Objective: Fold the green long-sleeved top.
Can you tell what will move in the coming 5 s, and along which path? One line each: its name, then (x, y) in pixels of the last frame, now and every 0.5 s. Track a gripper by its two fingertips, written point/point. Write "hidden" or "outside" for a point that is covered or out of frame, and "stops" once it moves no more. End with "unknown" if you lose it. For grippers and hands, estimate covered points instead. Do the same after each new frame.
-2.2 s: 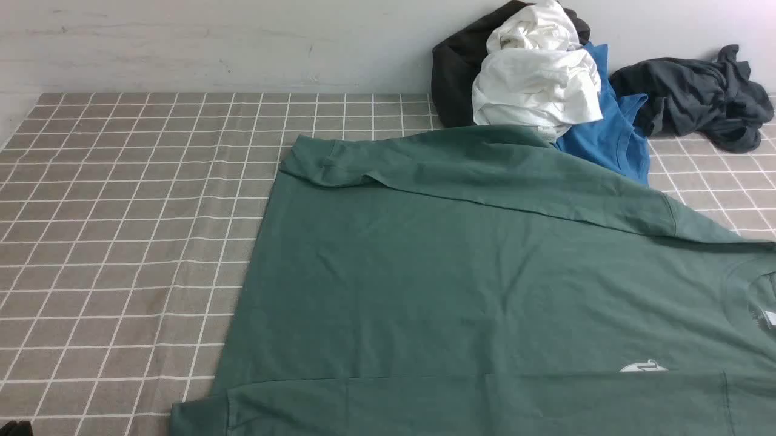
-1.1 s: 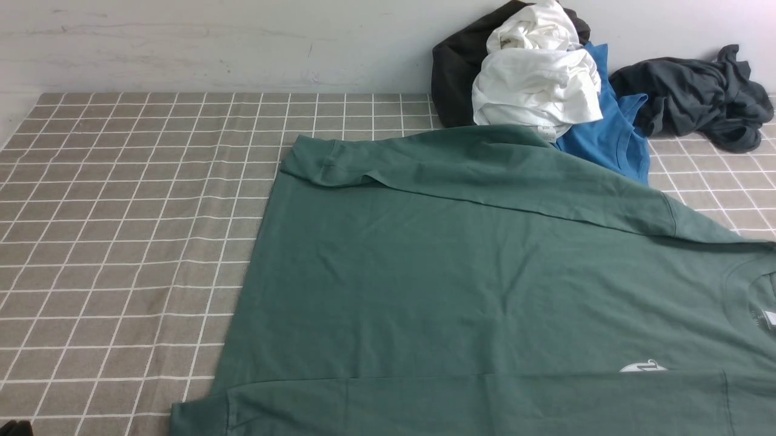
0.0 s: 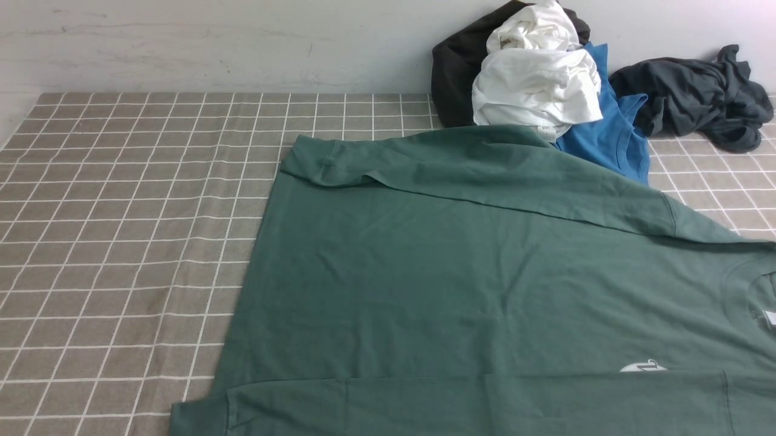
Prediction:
robot's left gripper: outside (123, 367)/(127, 368) (167, 395)/(207, 402) (179, 416)/(207, 417) (202, 285)/(207, 286) (259, 222)/(267, 224) (276, 150)/(305, 155) (297, 162)/(301, 163) (291, 139)/(291, 139) (275, 116)/(275, 116) (228, 191)/(228, 191)
robot's right gripper: outside outside (663, 355)/(663, 355) (659, 343)/(659, 343) (659, 341)/(659, 341) (659, 341)/(659, 341) (655, 328)/(655, 328) (646, 317)/(646, 317) (645, 318)/(645, 318) (648, 326)/(648, 326) (682, 349)/(682, 349)

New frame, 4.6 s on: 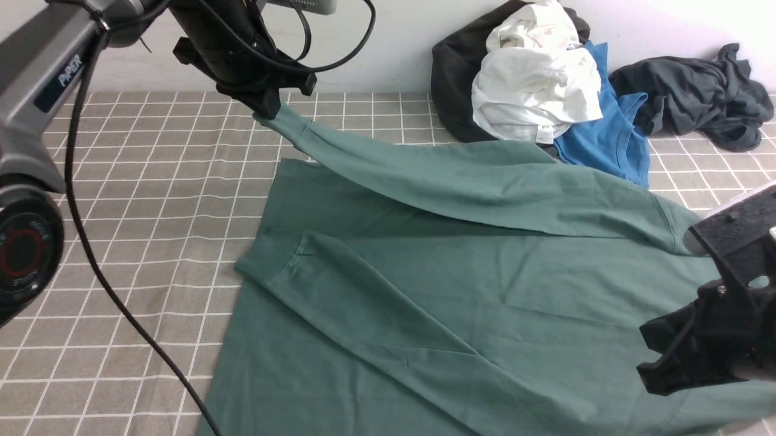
green long-sleeved top: (483, 300) (483, 307) (483, 312) (483, 312) (483, 312) (474, 318) (463, 325) (463, 312) (467, 262) (454, 242) (451, 242)
robot's left gripper: (274, 113)/(274, 113) (220, 237)/(220, 237) (211, 341)/(244, 362) outside outside outside (131, 420)/(131, 421) (181, 397)/(182, 398) (236, 164)/(237, 164) (239, 155)/(241, 155) (203, 143)/(244, 150)
robot's right gripper: (653, 334)/(653, 334) (681, 341)/(681, 341) (671, 358)/(671, 358) (617, 395)/(617, 395) (625, 389)/(625, 389) outside/(729, 411) outside (716, 385)/(717, 384) (665, 196)/(666, 195) (621, 212)/(628, 204) (638, 185)/(669, 169)

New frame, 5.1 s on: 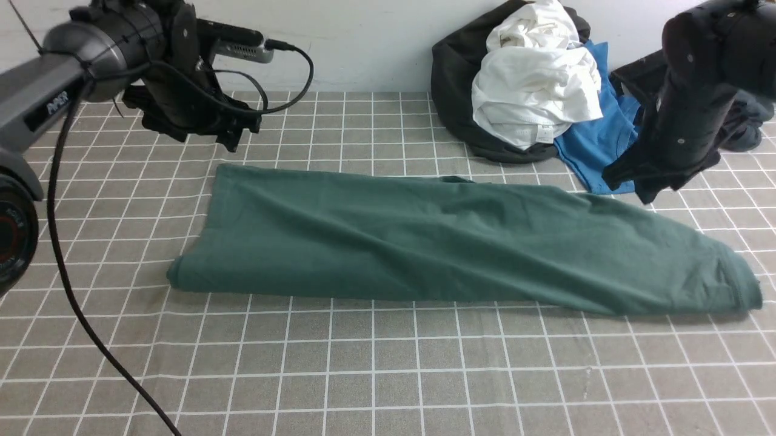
green long-sleeved top: (451, 242) (451, 245) (451, 245) (459, 244) (485, 241) (453, 243) (422, 245) (416, 245) stops
robot's left gripper: (195, 135)/(236, 144) (250, 283)/(252, 284) (202, 185)/(202, 185) (102, 75)/(102, 75) outside (59, 310)/(59, 310) (59, 306)/(60, 306) (61, 298)/(61, 298) (15, 265)/(15, 265) outside outside
robot's right gripper: (642, 199)/(667, 188) (697, 295)/(699, 295) (757, 244)/(775, 245) (713, 287)/(755, 291) outside (483, 98)/(488, 98) (311, 197)/(324, 196) (334, 223)/(352, 218) (282, 165)/(282, 165) (519, 34)/(519, 34) (669, 105)/(669, 105)

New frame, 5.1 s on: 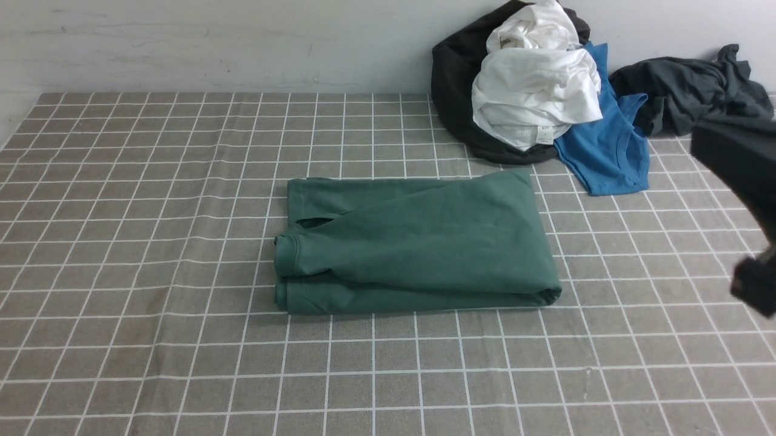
robot's left gripper: outside outside outside outside outside outside outside outside outside (16, 395)/(16, 395) outside
robot's right gripper: (705, 134)/(705, 134) (714, 325)/(714, 325) (699, 414)/(699, 414) outside outside stops

